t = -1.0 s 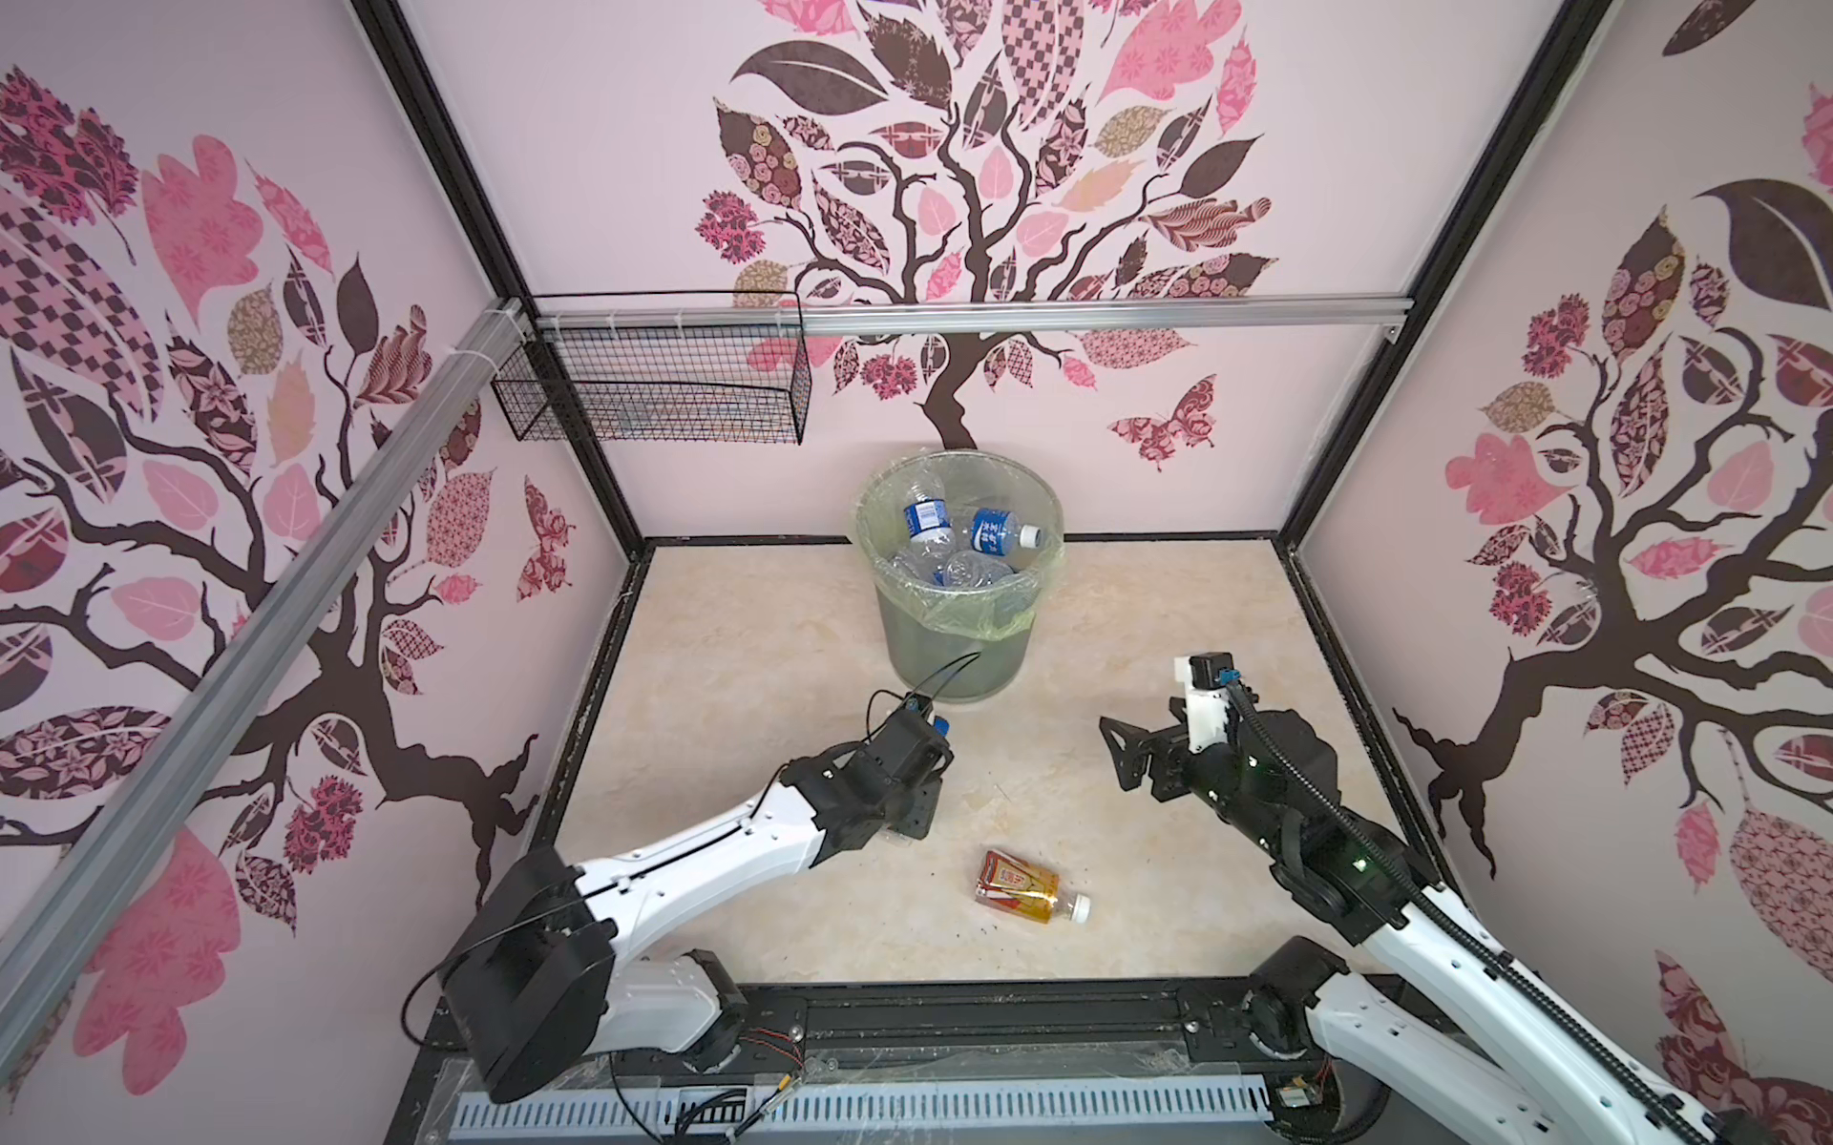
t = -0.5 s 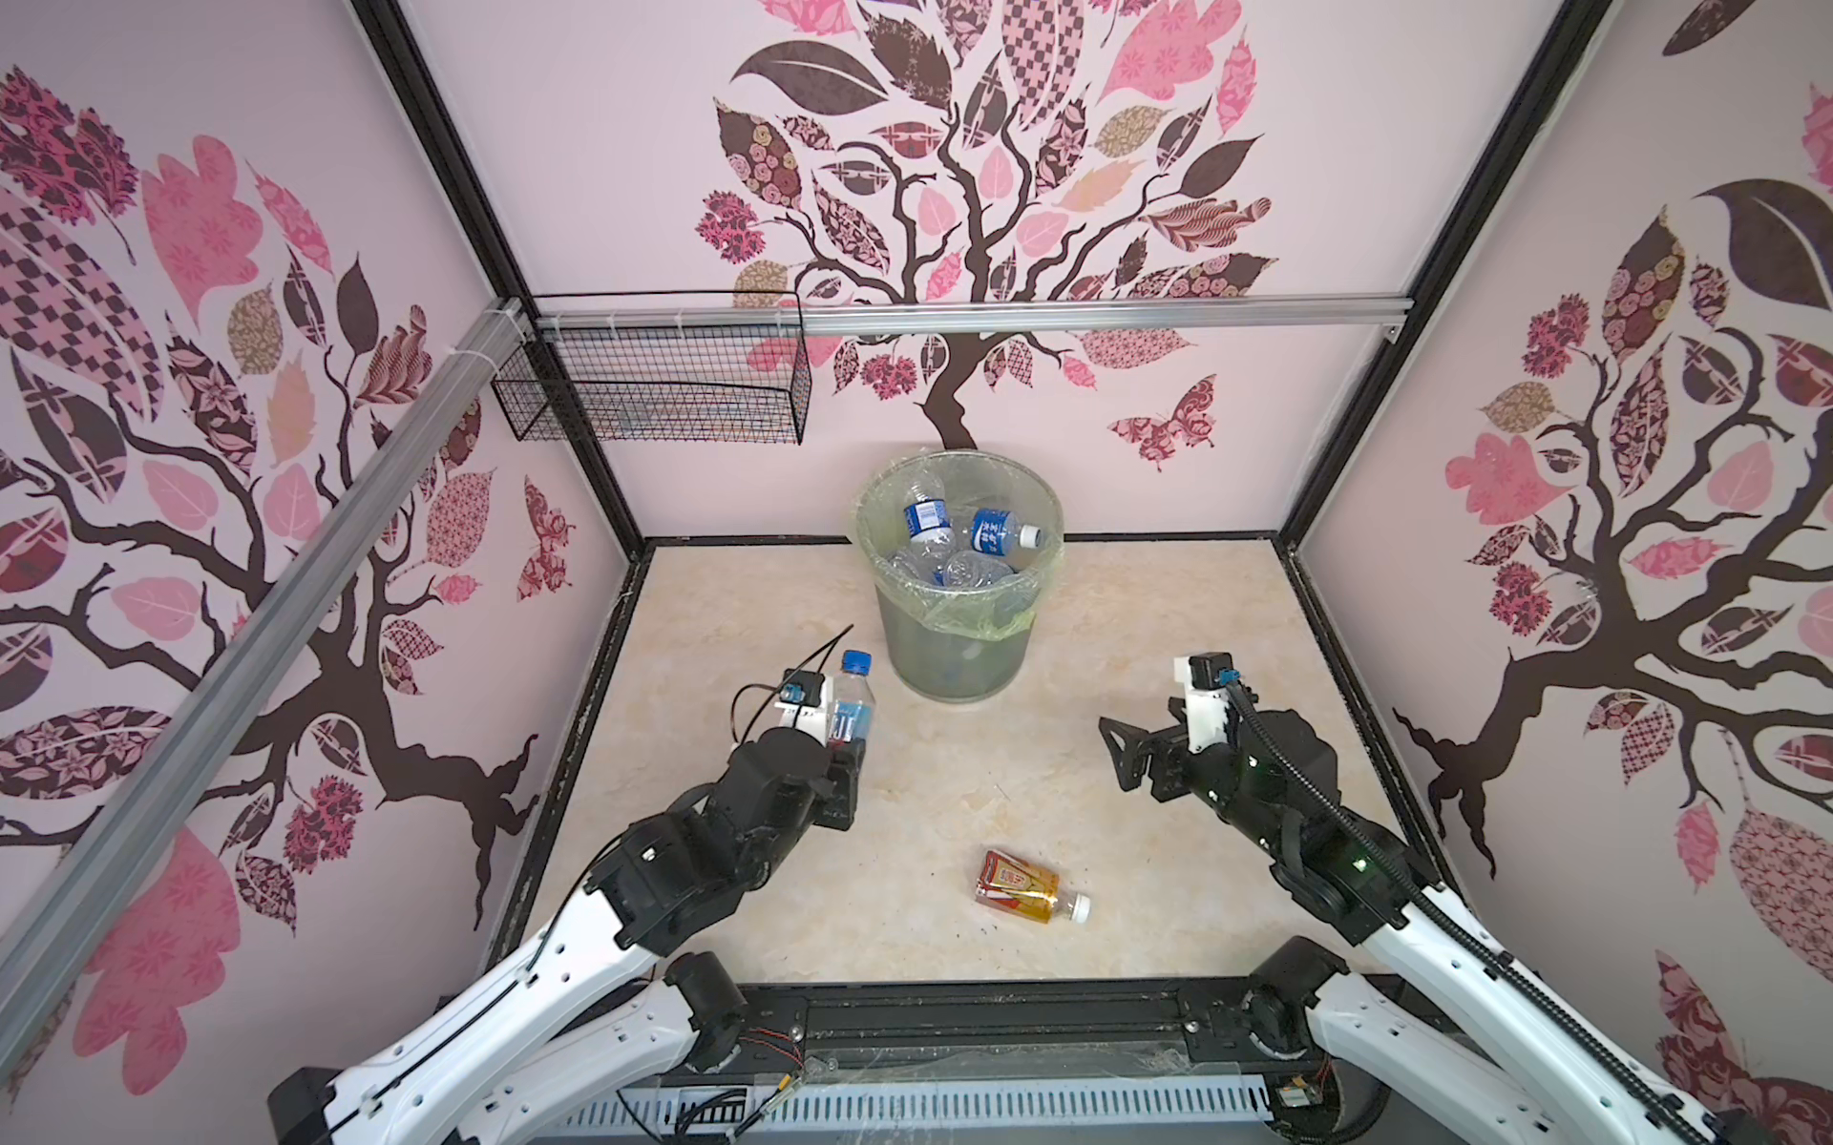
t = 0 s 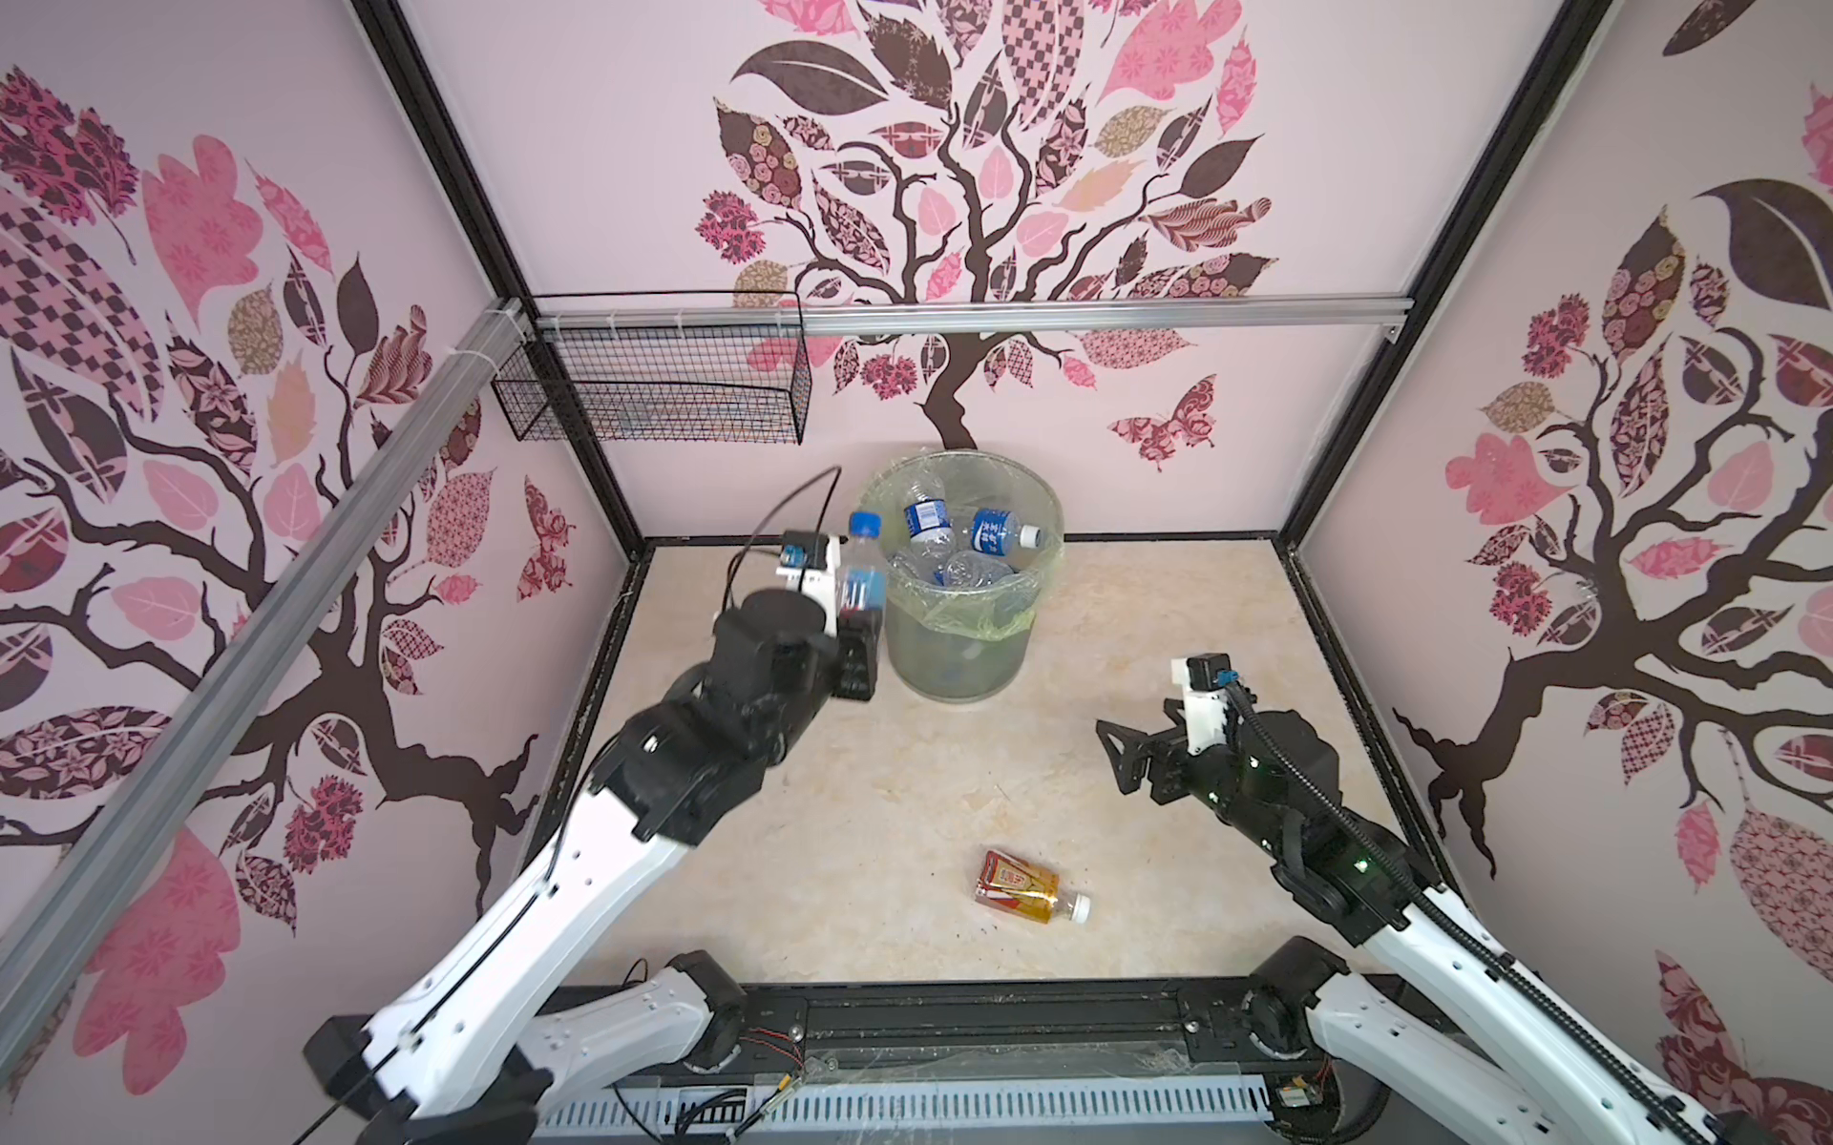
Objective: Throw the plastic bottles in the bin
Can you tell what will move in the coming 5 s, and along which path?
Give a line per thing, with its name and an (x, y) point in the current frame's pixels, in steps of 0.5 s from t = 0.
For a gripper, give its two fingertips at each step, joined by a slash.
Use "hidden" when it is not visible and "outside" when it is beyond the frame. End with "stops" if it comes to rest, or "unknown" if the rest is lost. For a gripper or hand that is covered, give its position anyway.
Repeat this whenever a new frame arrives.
clear water bottle with blue cap: (859, 587) (943, 514) (980, 530) stops
amber tea bottle with red label: (1028, 887) (1028, 887) (1028, 887) (1028, 887) (1028, 887) (1026, 874) (1036, 757) (1006, 593) (906, 513) stops
robot's left gripper: (835, 611)/(877, 615) (864, 519)/(941, 526) (743, 643)/(831, 648) (730, 718)/(814, 722) (729, 715)/(813, 719) (732, 714)/(815, 717) (735, 714)/(818, 717) (741, 709)/(823, 712) (749, 703)/(830, 705) (734, 677)/(816, 669) (687, 711)/(763, 693)
robot's right gripper: (1099, 724)/(1164, 704) (1093, 739)/(1157, 714) (1027, 810)/(1068, 762) (1000, 897)/(1022, 830) (1010, 916)/(1030, 860) (1007, 899)/(1023, 861) (1009, 780)/(1035, 742) (966, 522)/(1007, 493) (907, 556)/(959, 515) (1084, 561)/(1158, 530) (1152, 655)/(1230, 652)

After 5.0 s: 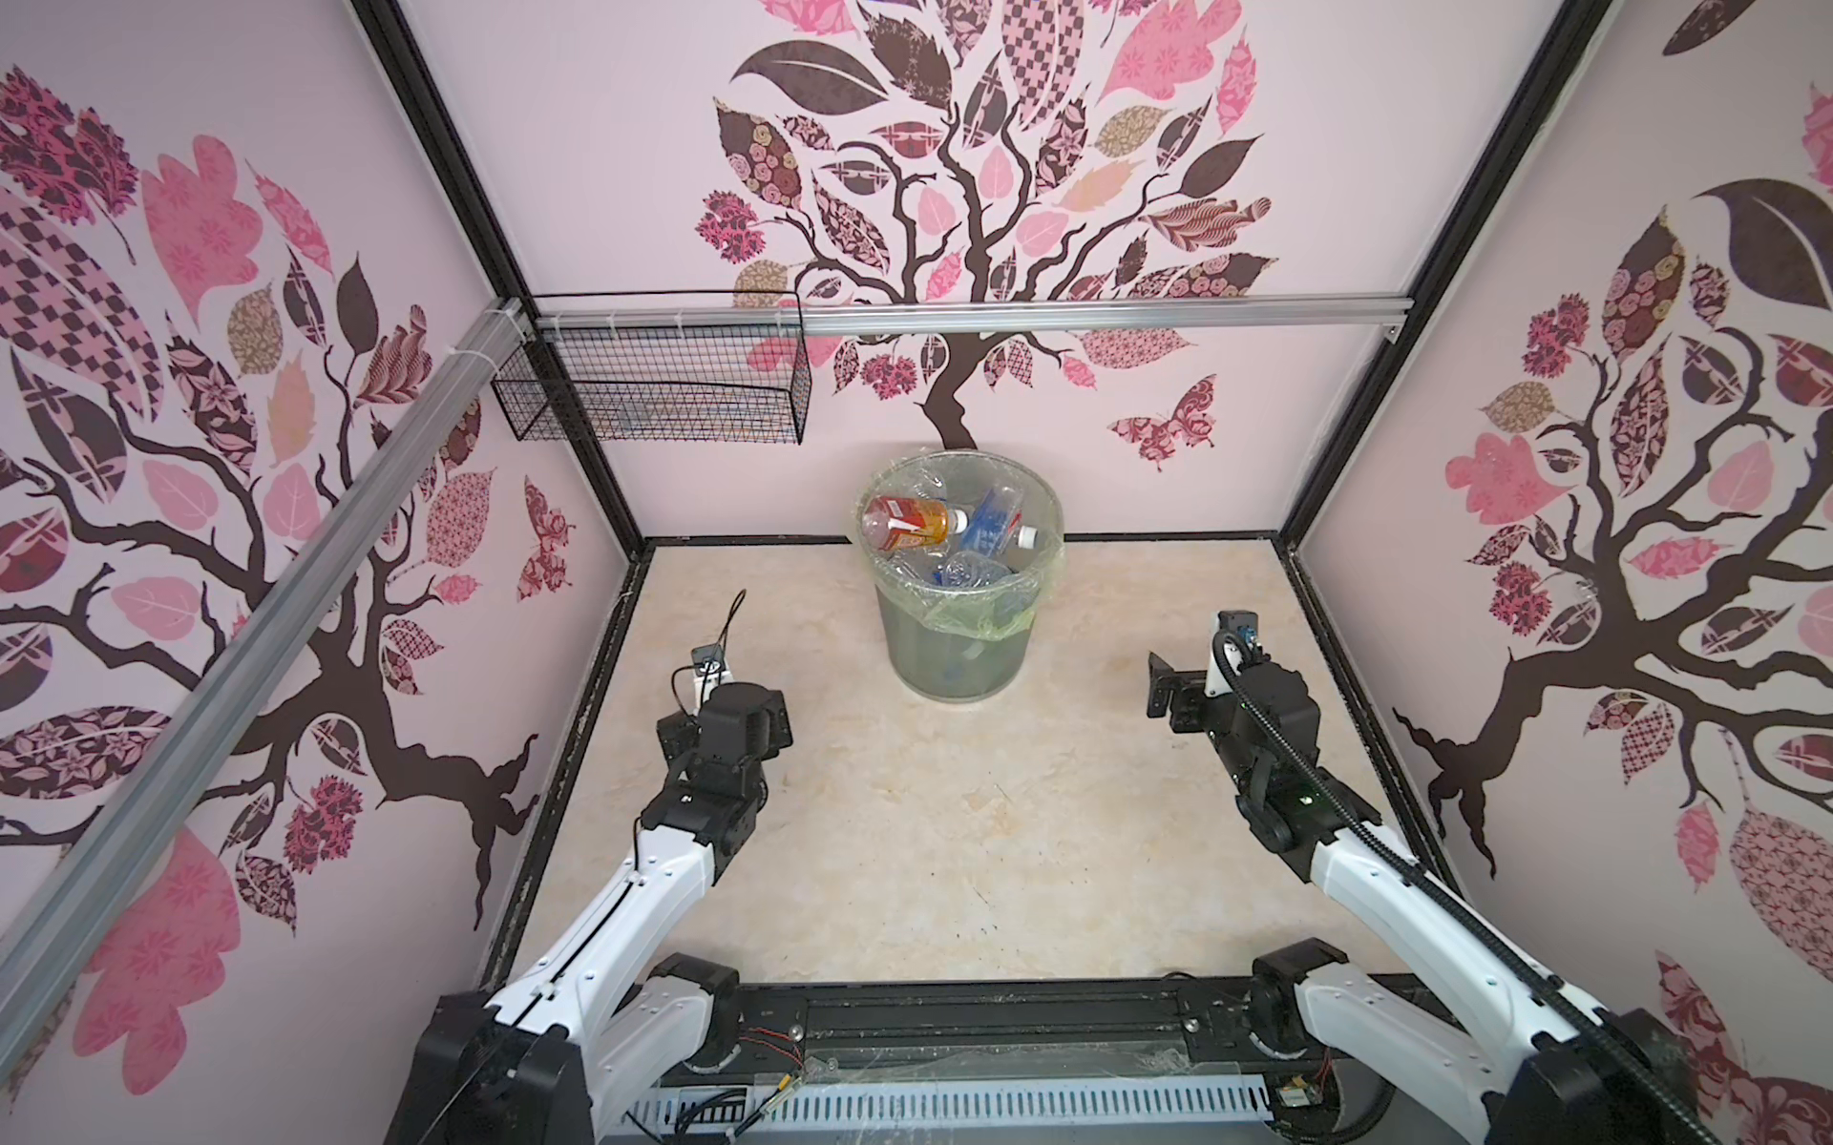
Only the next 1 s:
robot's right gripper: (1152, 655)/(1230, 652) (1195, 705)/(1267, 721) (1179, 691)/(1249, 702)

